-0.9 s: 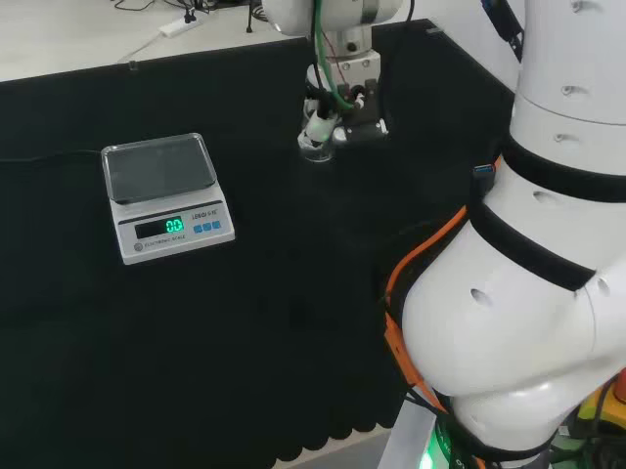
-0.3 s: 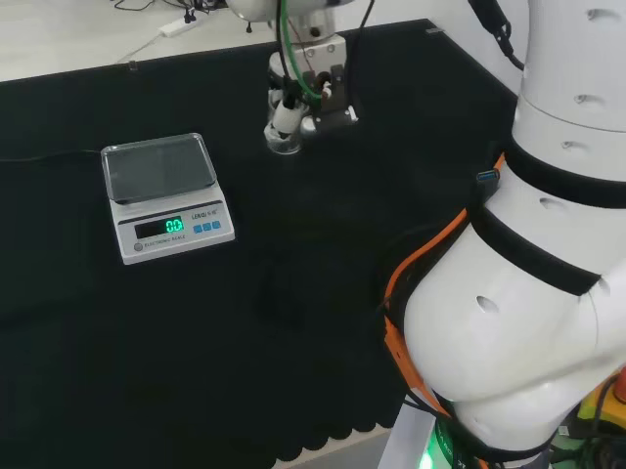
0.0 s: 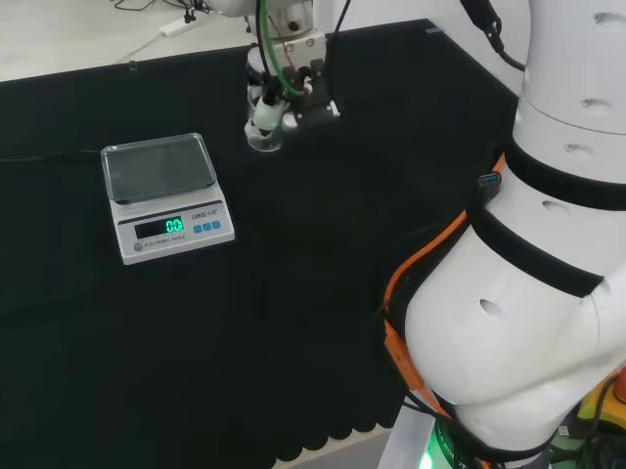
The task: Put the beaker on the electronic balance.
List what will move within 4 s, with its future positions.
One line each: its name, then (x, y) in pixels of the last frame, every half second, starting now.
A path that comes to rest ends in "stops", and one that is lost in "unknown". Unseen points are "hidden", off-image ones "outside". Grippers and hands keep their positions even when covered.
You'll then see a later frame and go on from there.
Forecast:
clear glass beaker: (264, 117) (237, 113) (210, 112) (188, 116) (176, 122) (171, 131) (165, 140) (166, 145) (167, 148)
robot's hand: (260, 114) (233, 111) (206, 109) (181, 111) (167, 125) (160, 139) (159, 138) (167, 142) (140, 126)

